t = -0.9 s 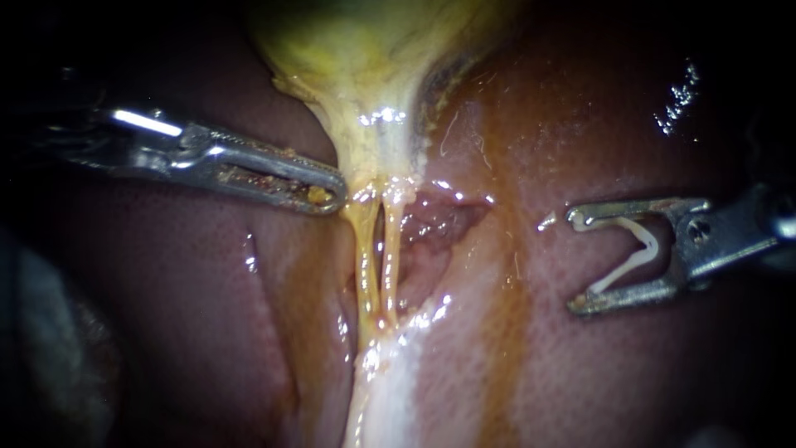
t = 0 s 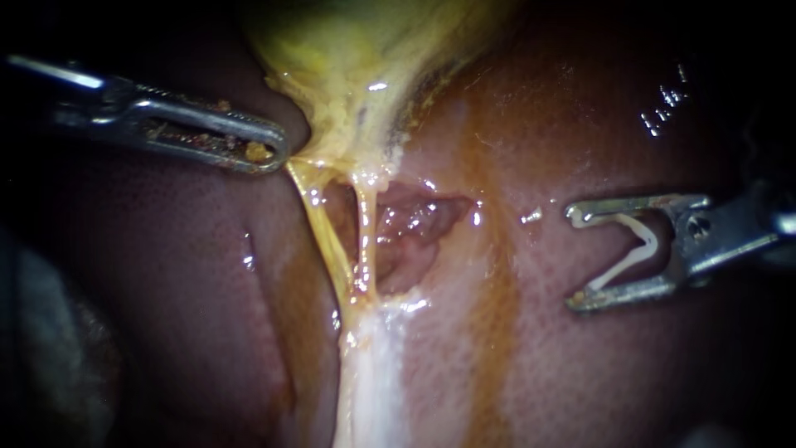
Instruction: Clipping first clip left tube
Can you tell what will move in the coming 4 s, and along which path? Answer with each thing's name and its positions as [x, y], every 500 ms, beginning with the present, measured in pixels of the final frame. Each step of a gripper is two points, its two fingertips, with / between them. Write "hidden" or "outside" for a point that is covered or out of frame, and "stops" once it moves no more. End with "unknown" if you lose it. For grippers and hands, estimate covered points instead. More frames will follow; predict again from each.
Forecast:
white surgical clip: [624, 249] [529, 276] [423, 276] [401, 274] [381, 278] [354, 298] [333, 316] [331, 322] [334, 323]
right gripper: [568, 213]/[568, 304] [470, 243]/[466, 340] [365, 250]/[360, 340] [352, 250]/[343, 331] [340, 254]/[327, 332] [310, 275]/[299, 354] [284, 294]/[277, 376] [279, 309]/[274, 370] [279, 322]/[278, 349]

